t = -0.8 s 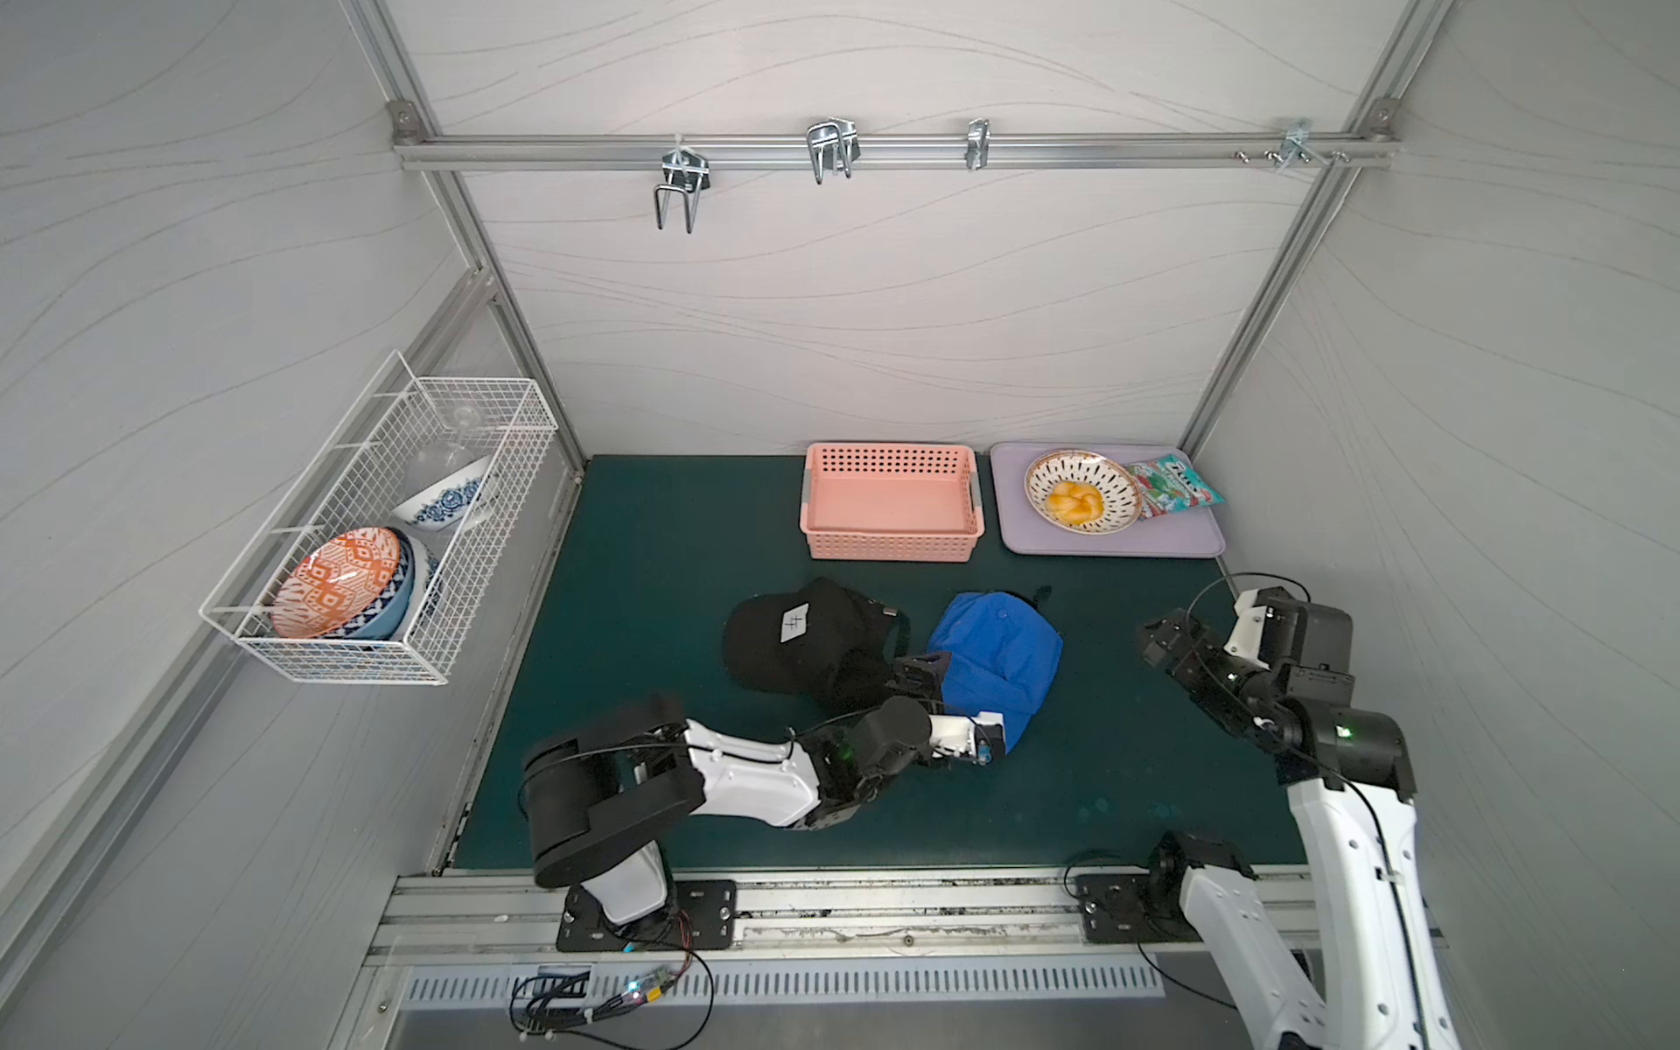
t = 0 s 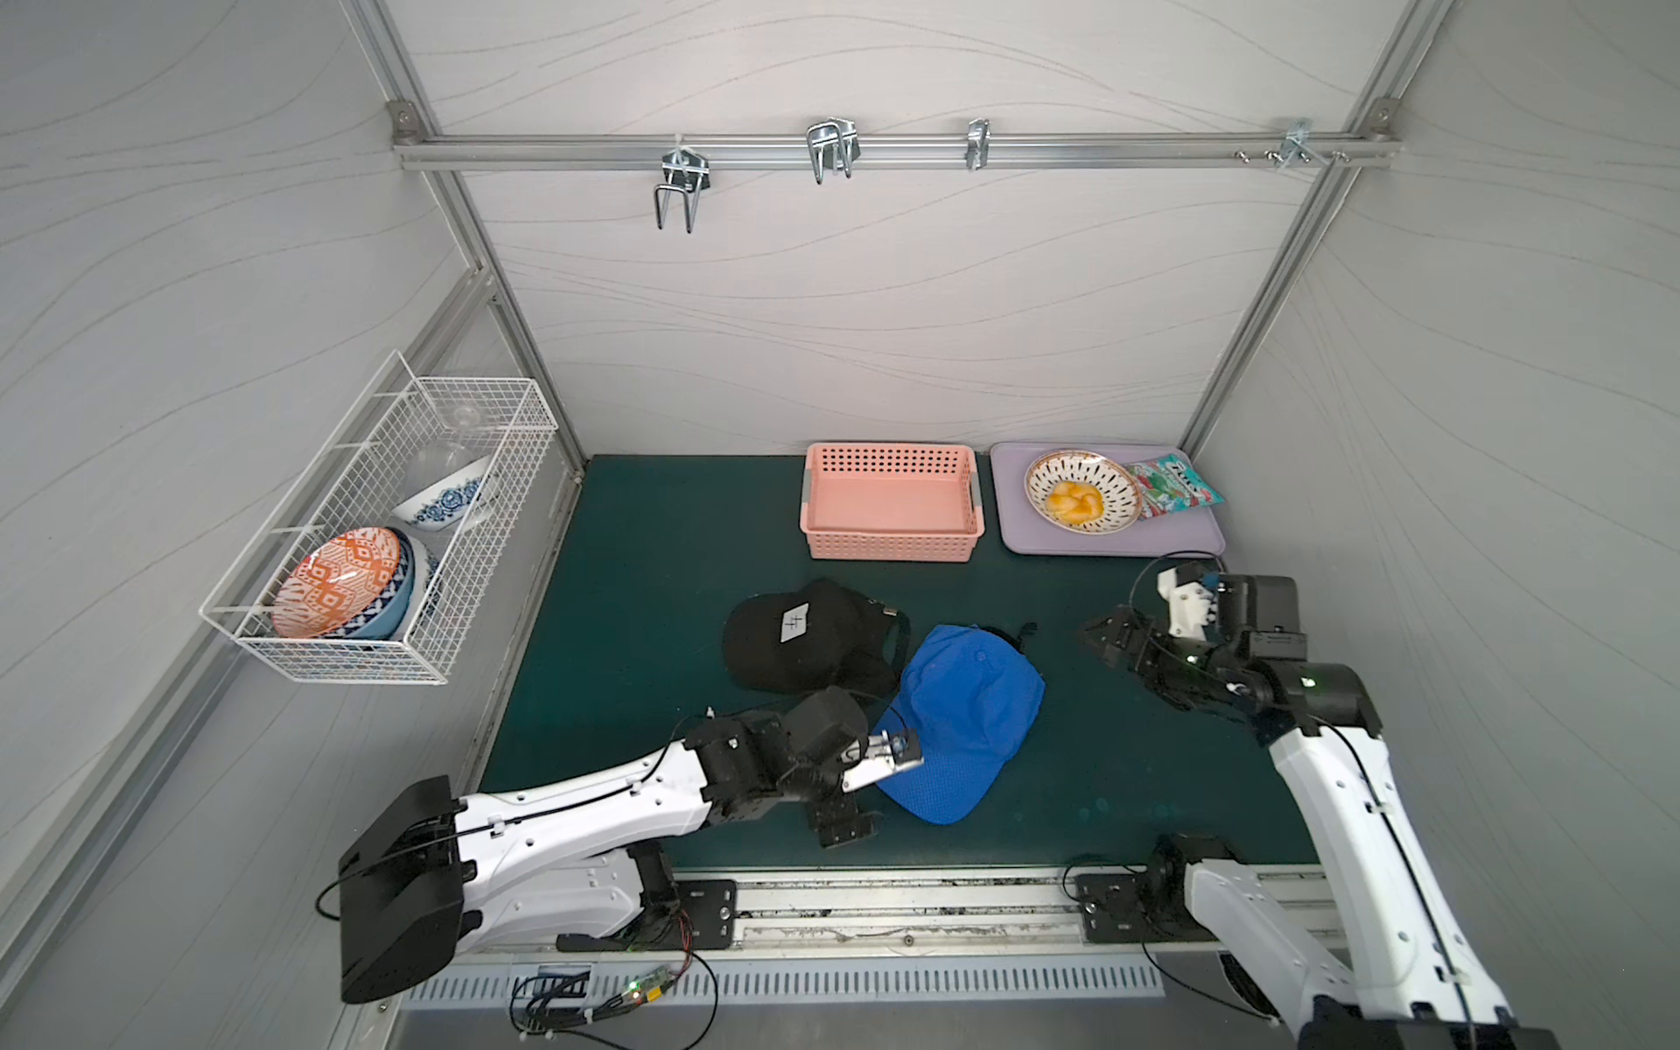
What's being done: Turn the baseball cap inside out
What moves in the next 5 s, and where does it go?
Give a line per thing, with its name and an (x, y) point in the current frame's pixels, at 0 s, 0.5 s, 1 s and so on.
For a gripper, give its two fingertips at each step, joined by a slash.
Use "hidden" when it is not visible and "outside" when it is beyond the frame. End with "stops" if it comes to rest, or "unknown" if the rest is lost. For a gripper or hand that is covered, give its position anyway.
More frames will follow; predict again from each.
robot's left gripper: (866, 741)/(879, 816) (900, 687)/(933, 720) (919, 668)/(945, 691) (934, 666)/(935, 666) (942, 661)/(943, 661) (915, 657)/(954, 676) (759, 562)/(819, 574) (623, 630)/(686, 611) (642, 611)/(703, 602) (642, 603)/(703, 595) unknown
robot's right gripper: (1083, 633)/(1132, 662) (1000, 692)/(1046, 704) (994, 690)/(1013, 697) (1017, 685)/(1017, 685) (1034, 687)/(1034, 687) (1019, 669)/(1049, 683) (1093, 581)/(1137, 609) (1124, 612)/(1182, 635) (1096, 606)/(1155, 616) (1081, 589)/(1139, 593) unknown

